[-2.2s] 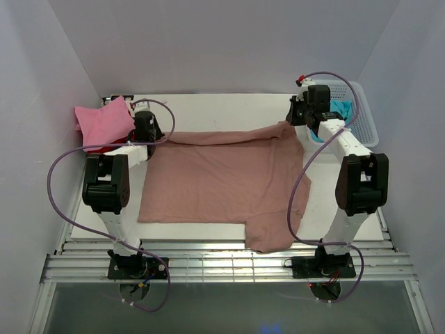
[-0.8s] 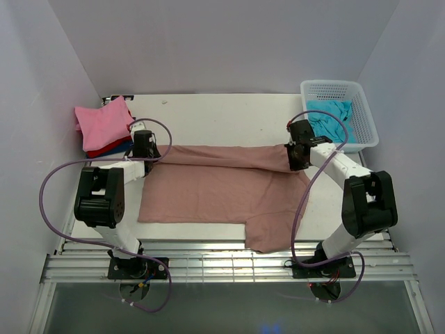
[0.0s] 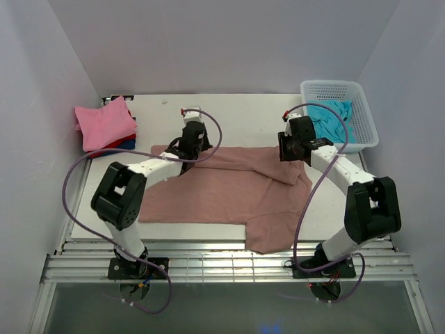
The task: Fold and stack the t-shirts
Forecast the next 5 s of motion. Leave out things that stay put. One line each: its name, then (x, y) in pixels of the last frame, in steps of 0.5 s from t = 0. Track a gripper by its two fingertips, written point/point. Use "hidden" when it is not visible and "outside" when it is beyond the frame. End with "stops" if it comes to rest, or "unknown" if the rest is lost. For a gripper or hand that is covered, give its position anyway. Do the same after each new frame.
robot's left gripper: (206, 137)/(206, 137) (244, 144)/(244, 144) (249, 142)/(249, 142) (251, 152)/(251, 152) (250, 158)/(250, 158) (249, 159)/(249, 159) (249, 162)/(249, 162) (255, 165)/(255, 165) (258, 171)/(258, 171) (257, 174)/(257, 174) (256, 176)/(256, 176)
robot's right gripper: (281, 156)/(288, 155) (269, 145)/(275, 144) (269, 150)/(275, 148) (275, 156)/(275, 156) (270, 155)/(270, 155) (268, 189)/(268, 189) (268, 190)/(277, 187) (267, 186)/(272, 185) (272, 182)/(273, 182) (270, 185)/(276, 183) (273, 187)/(273, 187)

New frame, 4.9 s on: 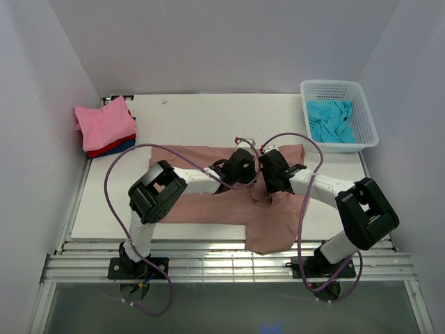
dusty pink t-shirt: (229, 190) (229, 190) (229, 190) (229, 190) (229, 190) (229, 190) (229, 190) (229, 190) (230, 189) (232, 182) (234, 169)
robot's left gripper: (257, 176)/(257, 176) (257, 177)/(257, 177) (255, 180)/(255, 180) (255, 176)/(255, 176) (252, 180)/(252, 180) (251, 181)/(251, 181) (248, 182)/(248, 182) (220, 147)/(220, 147) (186, 152)/(186, 152) (183, 156)/(183, 156) (188, 137)/(188, 137)
robot's right gripper: (272, 186)/(272, 186) (282, 191)/(282, 191) (290, 210)/(293, 209) (274, 187)/(274, 187) (273, 180)/(273, 180) (281, 190)/(281, 190) (285, 199)/(285, 199) (287, 163)/(287, 163) (286, 161)/(286, 161) (285, 153)/(285, 153) (289, 139)/(289, 139)

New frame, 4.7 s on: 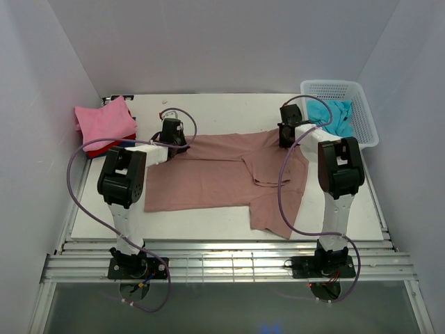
dusty pink t-shirt: (233, 176) (235, 163) stops
robot's left gripper: (184, 147)/(184, 147) (189, 136)/(189, 136) (181, 145)/(181, 145) (174, 138)/(174, 138) (167, 142)/(167, 142) (163, 152)/(163, 152) (155, 153)/(155, 153) (161, 137)/(161, 137) (165, 150)/(165, 150) (162, 149)/(162, 149) (158, 149)/(158, 149)
robot's right gripper: (287, 147)/(287, 147) (291, 136)/(291, 136) (294, 138)/(294, 138) (293, 132)/(293, 132) (276, 151)/(276, 151) (274, 153)/(274, 153) (278, 155)/(278, 155) stops

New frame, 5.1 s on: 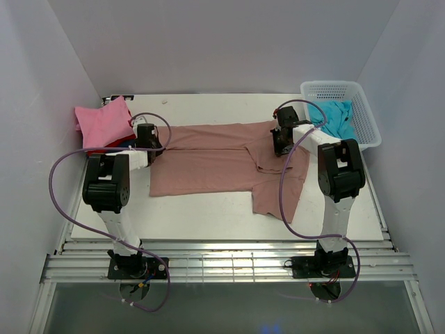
robot's left gripper: (157, 149)/(157, 149) (160, 144)/(160, 144) (158, 137)/(171, 132) (153, 189)/(165, 183) (151, 193)/(161, 188) (148, 197)/(159, 192) (149, 198)/(159, 192) (149, 198)/(159, 193) (150, 197)/(160, 192) stops
robot's right gripper: (279, 155)/(279, 155) (277, 153)/(278, 153) (279, 145)/(286, 144) (277, 189)/(286, 188) (281, 202)/(290, 201) (284, 210)/(293, 208) (284, 215)/(294, 213) (284, 215)/(289, 215) (278, 216)/(293, 215) (281, 217)/(284, 217) (283, 219)/(283, 219)

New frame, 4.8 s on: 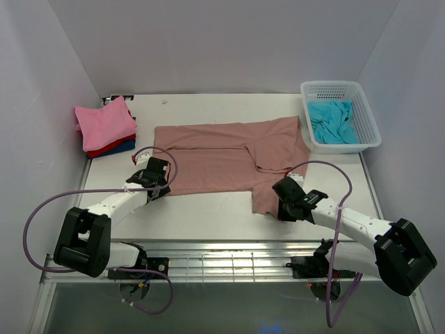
dusty pink t-shirt: (234, 162) (234, 163) (234, 164) (234, 164) (234, 163) (233, 160) (232, 152) (231, 147) (231, 145) stops
robot's left gripper: (152, 195)/(162, 190) (150, 195)/(160, 190) (147, 197)/(156, 193) (145, 195)/(153, 191) (151, 191)/(151, 191) (153, 179)/(153, 179) (151, 166)/(151, 166) (152, 149)/(152, 149) (154, 147)/(154, 147) (148, 134)/(151, 132) (169, 122)/(170, 122)
robot's right gripper: (282, 217)/(282, 217) (284, 220)/(284, 220) (284, 220)/(284, 220) (284, 220)/(284, 220) (284, 219)/(284, 219) (280, 187)/(280, 187) (290, 156)/(290, 156) (294, 135)/(294, 135) (296, 134)/(296, 134) (294, 129)/(306, 128) (281, 120)/(291, 119)

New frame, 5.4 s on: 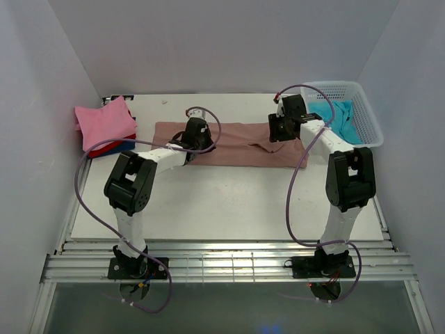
dusty pink t-shirt: (229, 144) (229, 144) (229, 144) (229, 143) (229, 144) (229, 144) (228, 144) (217, 152) (222, 167) (226, 176) (226, 176)
robot's left gripper: (213, 144)/(213, 144) (224, 149)/(224, 149) (222, 152)/(222, 152) (222, 152)/(222, 152) (217, 154)/(217, 154) (192, 145)/(192, 145) (188, 157)/(188, 157) (201, 186)/(201, 186) (231, 211)/(231, 211) (252, 211)/(252, 211) (240, 122)/(240, 122)
robot's right gripper: (270, 140)/(280, 139) (265, 149)/(274, 147) (270, 151)/(270, 151) (264, 121)/(268, 120) (271, 119)/(281, 117) (275, 149)/(275, 149) (275, 154)/(275, 154) (267, 135)/(267, 135) (252, 126)/(252, 126) (243, 122)/(243, 122) (268, 88)/(275, 87)

